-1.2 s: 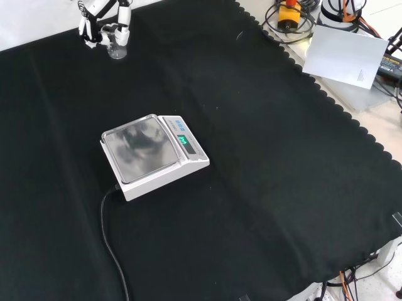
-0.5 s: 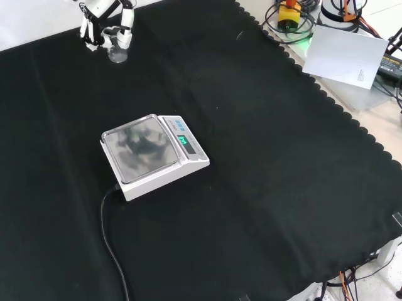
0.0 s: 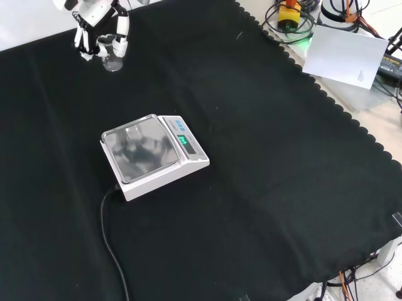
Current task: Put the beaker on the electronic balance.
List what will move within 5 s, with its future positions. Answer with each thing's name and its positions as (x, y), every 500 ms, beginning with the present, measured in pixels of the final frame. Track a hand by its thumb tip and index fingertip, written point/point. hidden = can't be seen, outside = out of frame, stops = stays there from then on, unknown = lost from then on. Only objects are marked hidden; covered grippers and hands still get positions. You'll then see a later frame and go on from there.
clear glass beaker: (110, 53) (114, 76) (118, 97) (123, 106) (128, 116) (127, 115) (127, 115) (127, 115) (135, 121) (145, 128) (147, 128)
white five-fingered robot hand: (117, 53)/(105, 54) (122, 75)/(110, 78) (127, 95)/(115, 99) (131, 105)/(120, 109) (136, 115)/(125, 119) (136, 114)/(124, 118) (136, 114)/(124, 118) (136, 114)/(125, 118) (144, 121)/(132, 126) (156, 129)/(143, 134) (160, 130)/(143, 141)

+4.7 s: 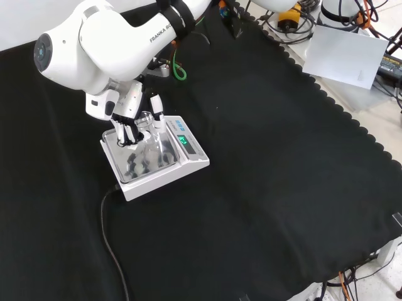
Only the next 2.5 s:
white five-fingered robot hand: (159, 129)/(146, 135) (161, 131)/(142, 145) (163, 125)/(130, 144) (154, 113)/(139, 121) (155, 84)/(148, 88) (153, 65)/(144, 65)

